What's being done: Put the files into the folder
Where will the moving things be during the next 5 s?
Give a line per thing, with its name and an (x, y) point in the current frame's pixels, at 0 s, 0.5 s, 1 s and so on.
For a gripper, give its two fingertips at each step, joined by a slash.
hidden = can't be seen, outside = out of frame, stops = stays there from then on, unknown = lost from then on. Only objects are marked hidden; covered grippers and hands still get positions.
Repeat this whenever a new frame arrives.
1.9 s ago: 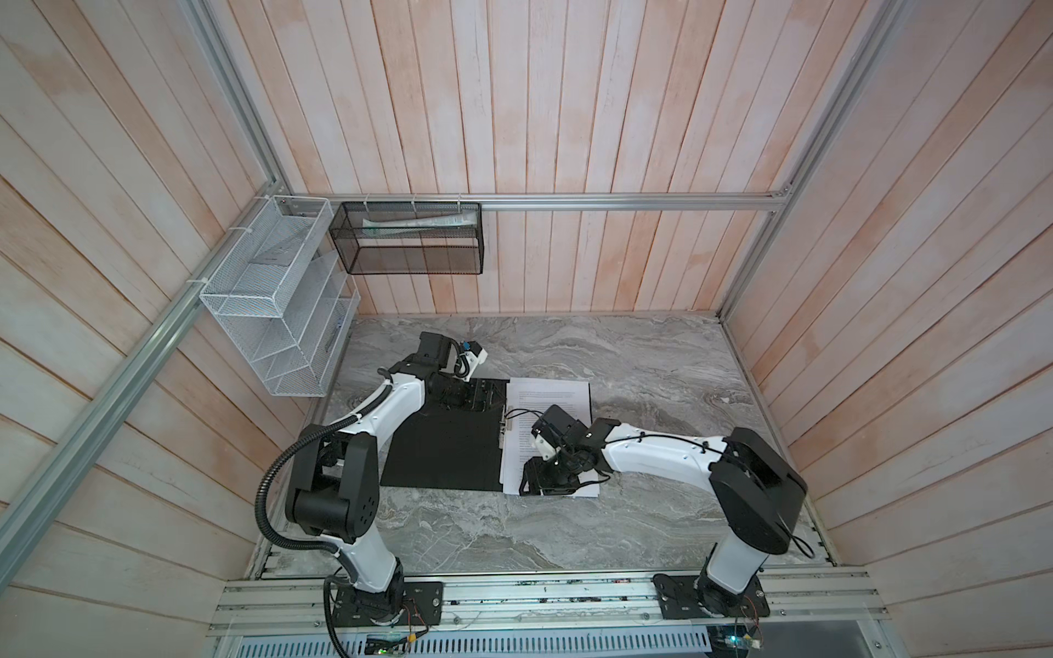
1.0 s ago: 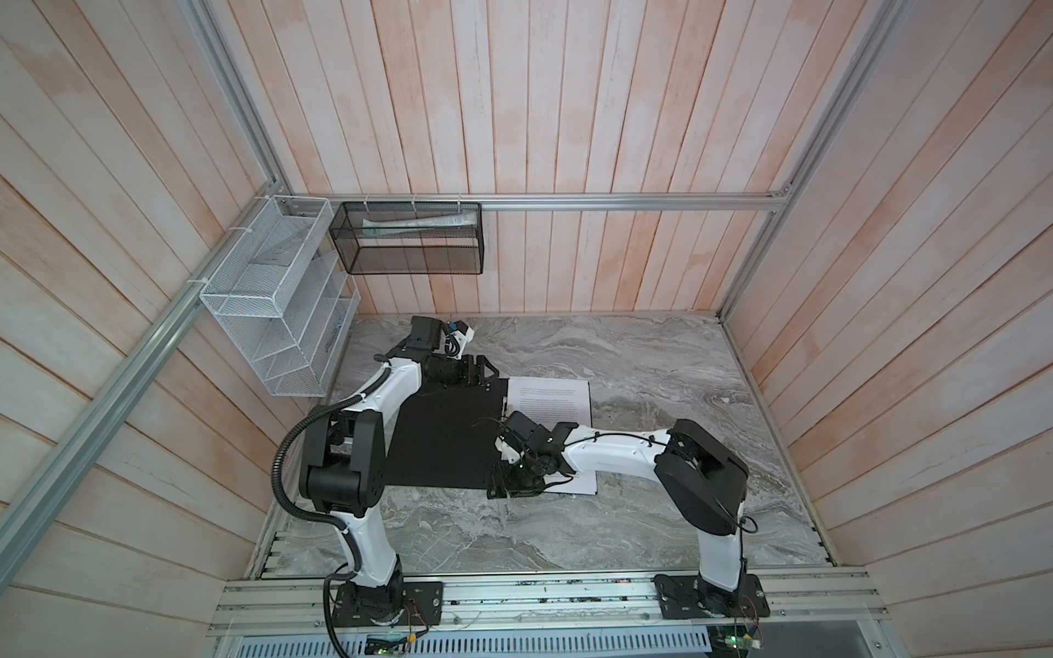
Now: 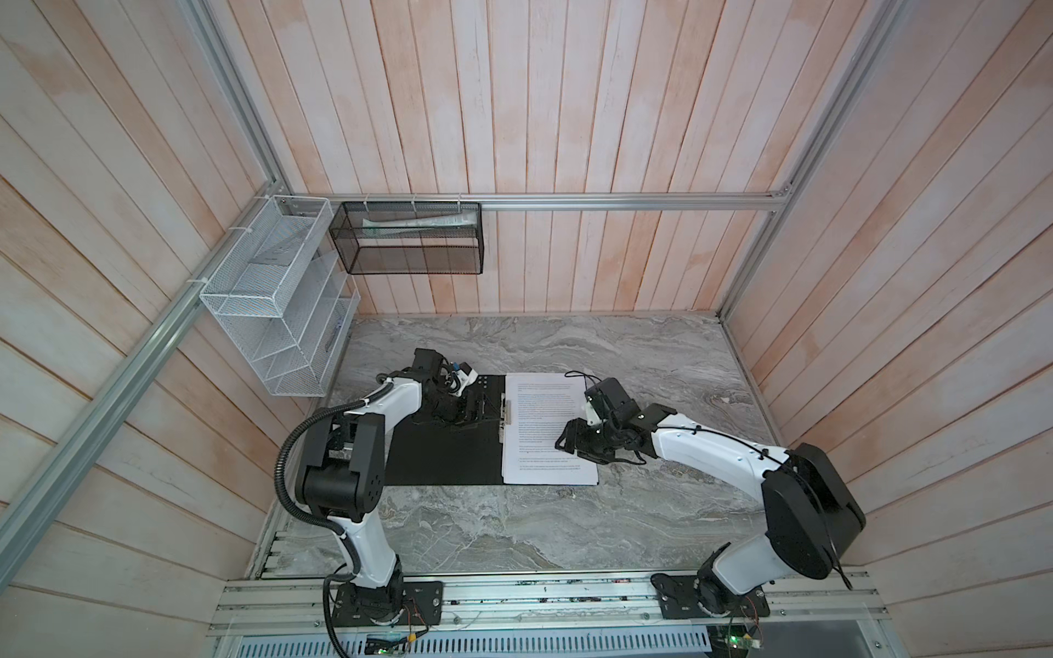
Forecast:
robot's left gripper: (478, 424)/(499, 416) (478, 432)/(499, 423) (481, 438)/(502, 429) (490, 444)/(511, 436) (496, 352)/(519, 354) (513, 354)/(534, 356) (521, 346)/(543, 351) (524, 355)/(545, 360) (525, 357)/(544, 361) (524, 355)/(543, 360) (501, 332)/(524, 334)
robot's right gripper: (556, 445)/(576, 453) (576, 448)/(596, 457) (579, 440)/(597, 449) (569, 436)/(587, 444) (563, 429)/(580, 434) (512, 482)/(531, 480) (490, 490)/(510, 486) (485, 494)/(505, 490) (483, 490)/(503, 484) (486, 483)/(506, 478) (544, 397)/(563, 398)

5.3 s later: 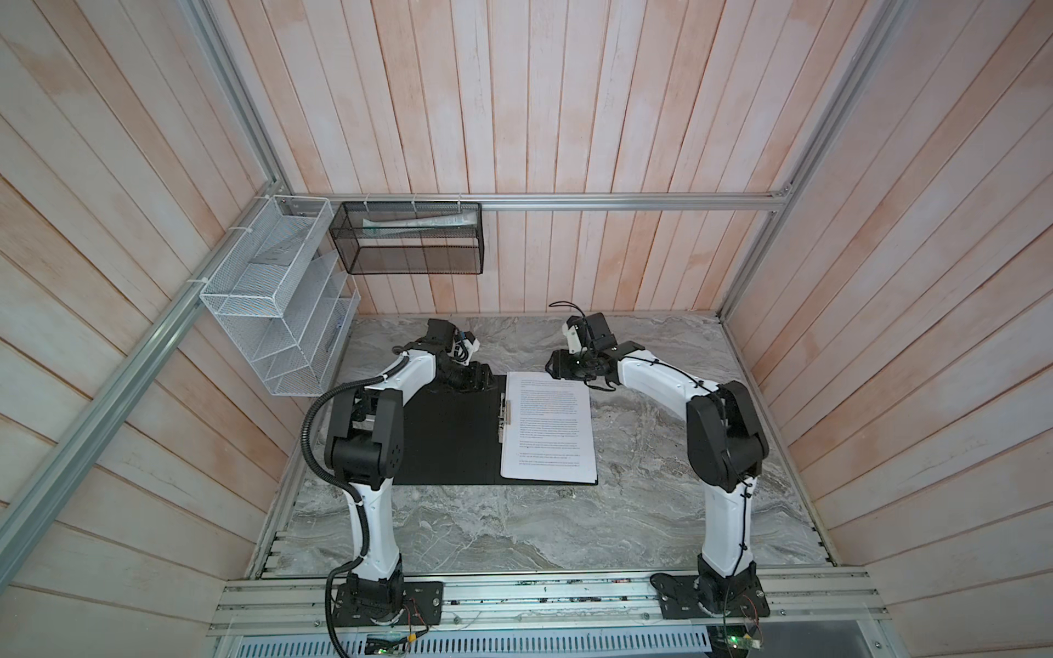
robot's left gripper: (475, 388)/(497, 385) (470, 407)/(484, 403) (474, 409)/(486, 405) (474, 409)/(486, 405) (473, 404)/(486, 400) (474, 405)/(486, 401) (474, 407)/(486, 403) stops
robot's right gripper: (546, 367)/(563, 369) (518, 353)/(533, 354) (513, 367)/(527, 368) (509, 372)/(522, 372) (540, 347)/(557, 349) (575, 424)/(594, 429) (574, 431)/(593, 438) (581, 418)/(601, 425) (578, 445)/(598, 452) (567, 446)/(586, 453) (568, 448)/(587, 454)

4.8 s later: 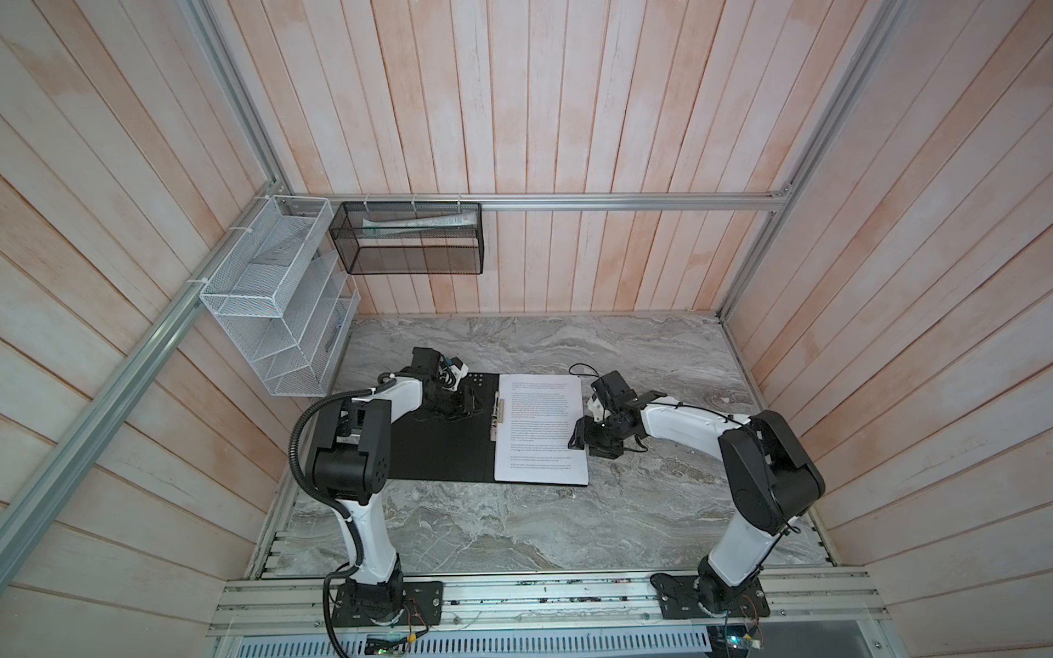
robot's left gripper: (473, 413)/(486, 409) (473, 415)/(486, 411) (473, 419)/(486, 414) (473, 419)/(486, 415) (473, 418)/(486, 414) (472, 418)/(485, 415) (472, 419)/(485, 415) (472, 420)/(485, 416) (472, 415)/(486, 412) (467, 406)/(482, 403) (428, 409)/(446, 407)
robot's right gripper: (570, 446)/(589, 452) (563, 453)/(583, 459) (562, 448)/(582, 453) (567, 444)/(587, 449) (575, 399)/(594, 405) (567, 388)/(584, 393) (563, 387)/(581, 391) (558, 384)/(575, 388) (565, 389)/(584, 392) (562, 428)/(582, 432) (552, 430)/(571, 433)

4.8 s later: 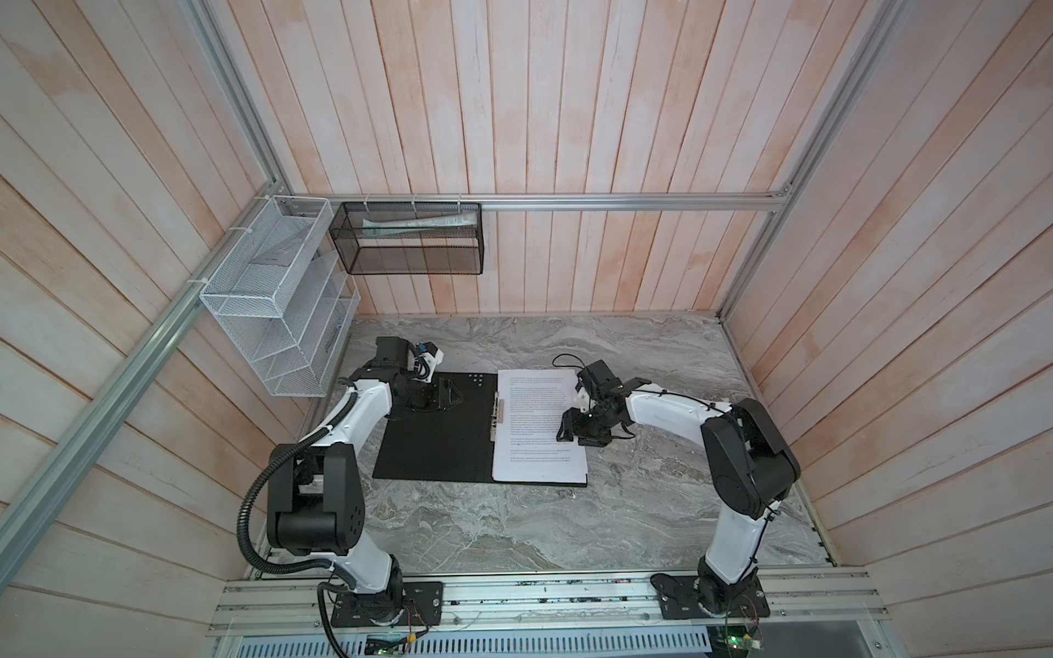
robot's left gripper: (445, 401)/(462, 399) (453, 414)/(467, 415) (473, 423)/(474, 423) (476, 429)/(476, 428) (477, 433)/(477, 433) (476, 427)/(476, 427) stops
robot's right gripper: (558, 438)/(577, 442) (529, 383)/(546, 386) (507, 383)/(520, 385) (494, 372)/(505, 374) (488, 377)/(497, 379) (487, 382)/(496, 385) (486, 382)/(494, 384) (486, 391)/(493, 393) (484, 393)/(491, 395) (481, 391)/(487, 392) (474, 403)/(481, 403)

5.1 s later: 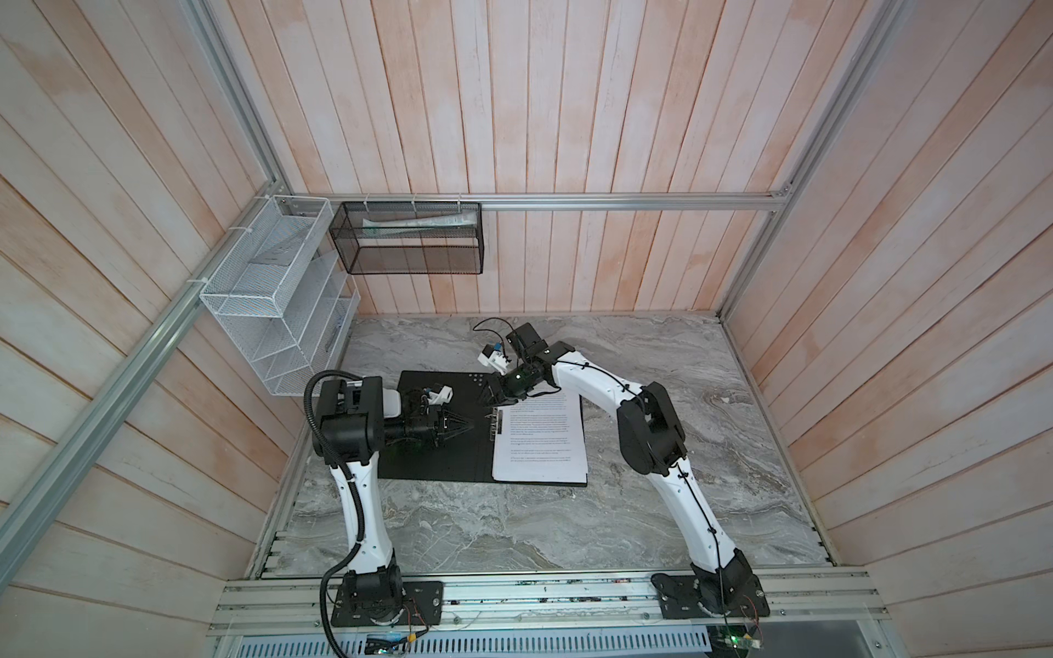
robot's right gripper: (475, 405)/(482, 405) (478, 414)/(485, 413) (480, 418)/(487, 417) (485, 425)/(488, 424) (485, 432)/(488, 432) (487, 438)/(490, 437) (488, 451)/(491, 451) (478, 403)/(481, 403) (485, 401)/(489, 401) (486, 418)/(490, 418) (482, 392)/(486, 392)

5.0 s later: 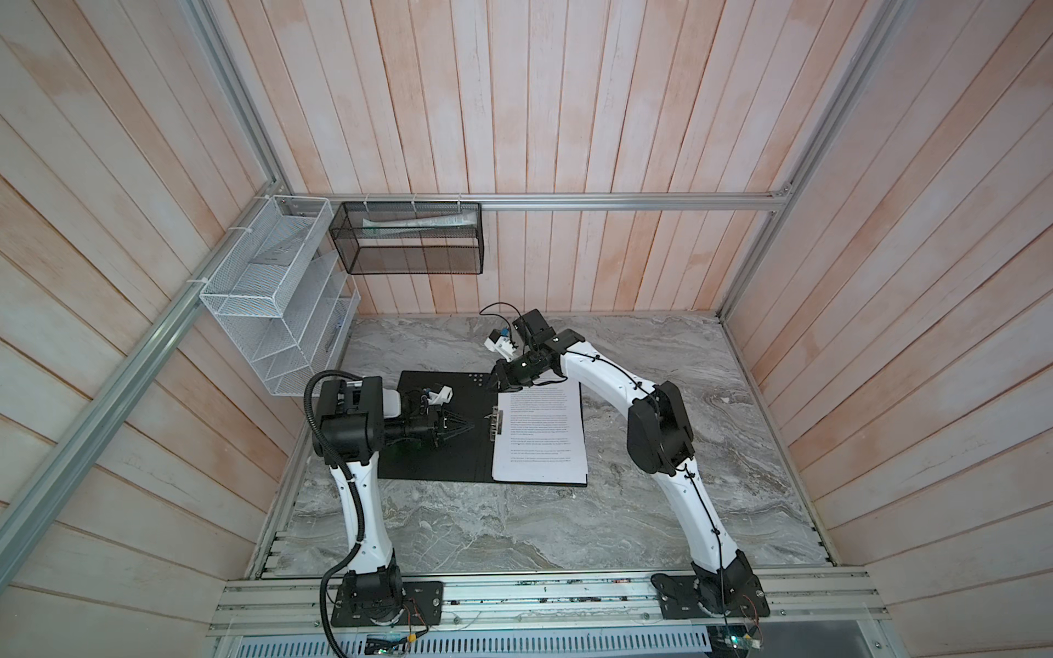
robot's right gripper: (482, 391)/(486, 391) (481, 421)/(484, 421) (483, 421)/(486, 421) (480, 384)/(486, 383) (485, 410)/(491, 409) (482, 416)/(488, 416) (484, 413)/(489, 412) (485, 413)/(490, 413) (486, 419)/(490, 419) (486, 425)/(490, 425) (488, 429)/(491, 428)

